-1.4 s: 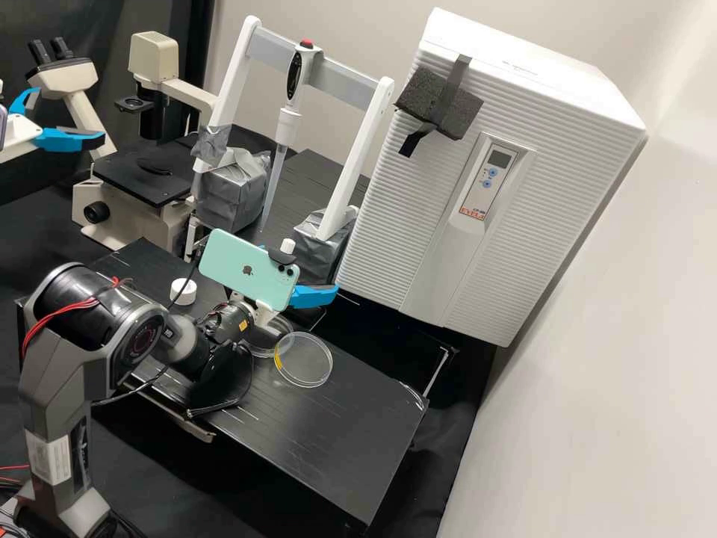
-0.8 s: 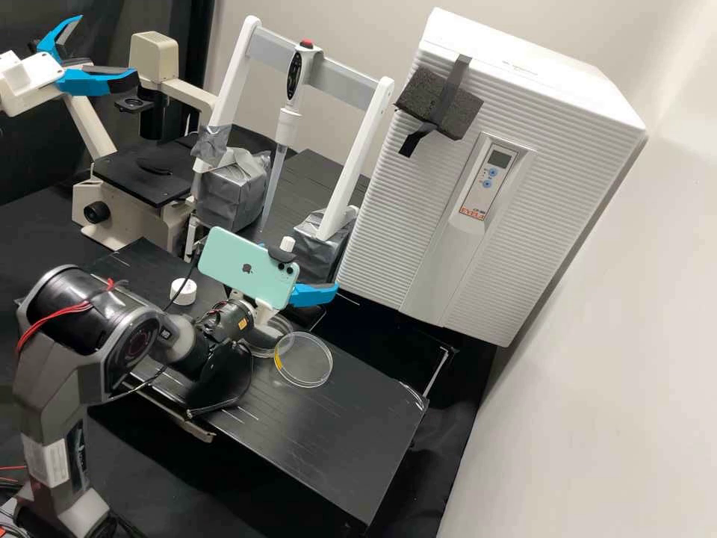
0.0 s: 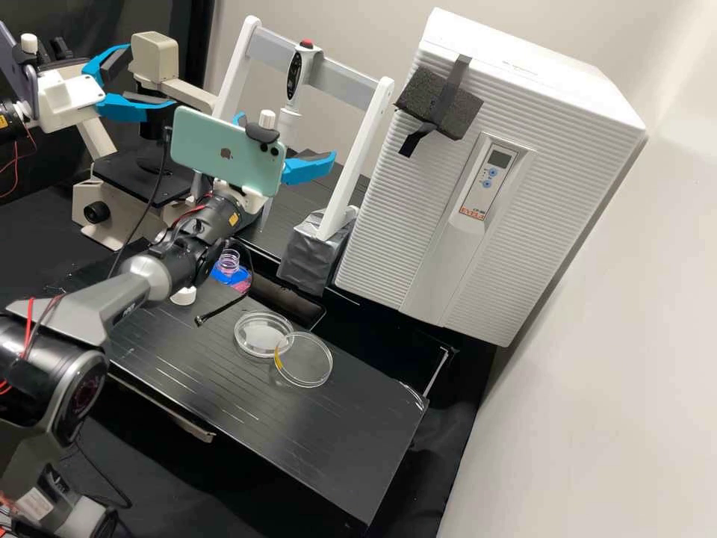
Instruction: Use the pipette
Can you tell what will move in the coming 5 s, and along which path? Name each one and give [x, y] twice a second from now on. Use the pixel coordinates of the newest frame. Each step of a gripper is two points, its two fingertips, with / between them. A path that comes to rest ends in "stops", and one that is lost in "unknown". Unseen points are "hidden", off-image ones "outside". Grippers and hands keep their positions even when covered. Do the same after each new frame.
white electronic pipette: [287, 127] [287, 127] [287, 127] [287, 127] [287, 127] [287, 127] [285, 124] [283, 121] [281, 118] [275, 121] [268, 125]
robot's left gripper: [157, 108]/[116, 54] [162, 115]/[120, 61] [163, 119]/[123, 66] [164, 119]/[122, 67] [164, 121]/[123, 68] [164, 121]/[123, 68] [164, 122]/[123, 69] [163, 122]/[121, 70] [162, 123]/[121, 71] [161, 134]/[121, 83] [157, 178]/[126, 123]
robot's right gripper: [333, 156]/[248, 118] [332, 123]/[248, 92] [305, 117]/[284, 110] [305, 117]/[284, 110] [306, 121]/[285, 114] [306, 121]/[285, 114] [303, 121]/[282, 113] [302, 120]/[281, 113] [299, 103]/[277, 95] [302, 109]/[281, 96] [281, 126]/[259, 112]

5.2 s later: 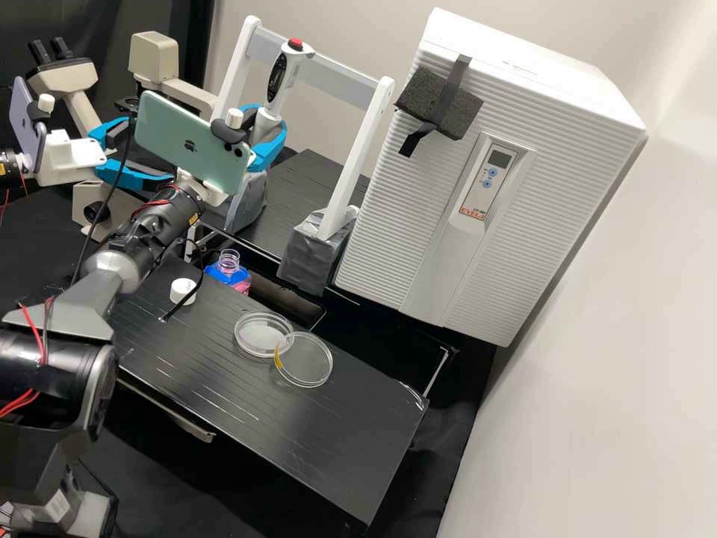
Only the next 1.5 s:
white electronic pipette: [266, 127] [263, 141] [261, 155] [260, 164]
robot's left gripper: [156, 179]/[125, 124] [142, 214]/[118, 156] [139, 216]/[116, 159] [138, 220]/[115, 163]
robot's right gripper: [280, 126]/[258, 112] [271, 129]/[250, 117] [276, 149]/[256, 138] [274, 164]/[254, 153]

